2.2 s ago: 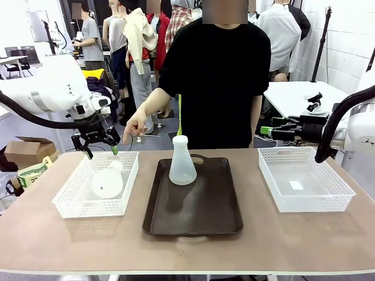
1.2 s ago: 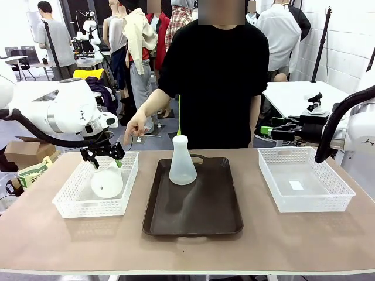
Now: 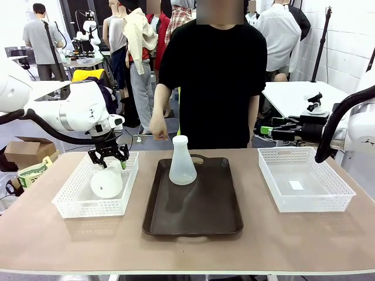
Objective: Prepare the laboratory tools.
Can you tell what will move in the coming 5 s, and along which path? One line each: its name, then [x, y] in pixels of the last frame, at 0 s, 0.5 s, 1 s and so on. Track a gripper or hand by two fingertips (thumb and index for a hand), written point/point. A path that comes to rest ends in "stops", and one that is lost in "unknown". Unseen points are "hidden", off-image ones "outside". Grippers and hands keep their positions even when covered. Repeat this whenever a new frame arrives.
large translucent plastic conical flask: [107, 181] [105, 181] [105, 181] [105, 181] [105, 181] [105, 181] [103, 179] [97, 171] [93, 166] [92, 165] [94, 164]
hand on the left: [165, 138]/[157, 140] [176, 145]/[171, 147] [176, 148]/[173, 152] stops
hand on the right: [247, 148]/[248, 153] [247, 148]/[249, 153] [247, 148]/[250, 153] [248, 148]/[250, 153] [248, 148]/[251, 153] [249, 148]/[251, 153] [249, 148]/[252, 154] [250, 147]/[254, 153] [238, 133]/[236, 139] [222, 136]/[217, 145] [215, 146]/[211, 159]
robot's left gripper: [125, 169]/[107, 171] [120, 170]/[109, 171] [120, 169]/[109, 171] [120, 169]/[109, 171] [120, 169]/[109, 171] [120, 169]/[109, 171] [119, 167]/[107, 169] [113, 157]/[100, 159] [112, 151]/[99, 153] stops

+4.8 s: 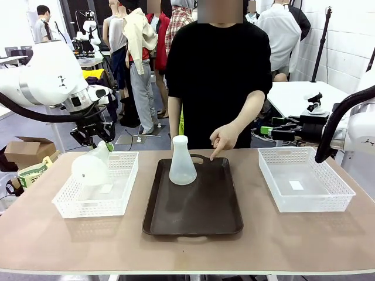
large translucent plastic conical flask: [92, 166] [97, 161] [113, 154] [132, 146] [137, 146] [159, 163] [175, 176] [185, 176] [185, 184] [184, 189] [183, 192]
hand on the right: [214, 147]/[210, 160] [216, 145]/[212, 158] [216, 144]/[212, 158] [216, 144]/[212, 157] [216, 143]/[212, 156] [217, 141]/[213, 153] [227, 129]/[223, 138] [242, 132]/[235, 133] [247, 143]/[247, 148] [249, 148]/[251, 154] [248, 148]/[251, 155]
robot's left gripper: [111, 150]/[98, 152] [115, 147]/[103, 149] [147, 119]/[139, 120] [156, 120]/[153, 119] [155, 122]/[153, 123] [171, 138]/[171, 135] [188, 160]/[191, 151] [190, 160]/[197, 151] [188, 164]/[194, 157] [191, 174]/[197, 167] [188, 176]/[196, 167]

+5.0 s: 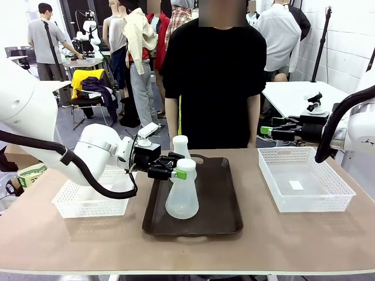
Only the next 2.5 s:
hand on the right: [248, 148]/[251, 155] [247, 148]/[250, 155] [248, 149]/[251, 155] [245, 149]/[248, 155] [243, 150]/[245, 155] [240, 150]/[243, 156]
robot's left gripper: [188, 176]/[196, 167] [180, 180]/[192, 169] [176, 181]/[188, 170] stops

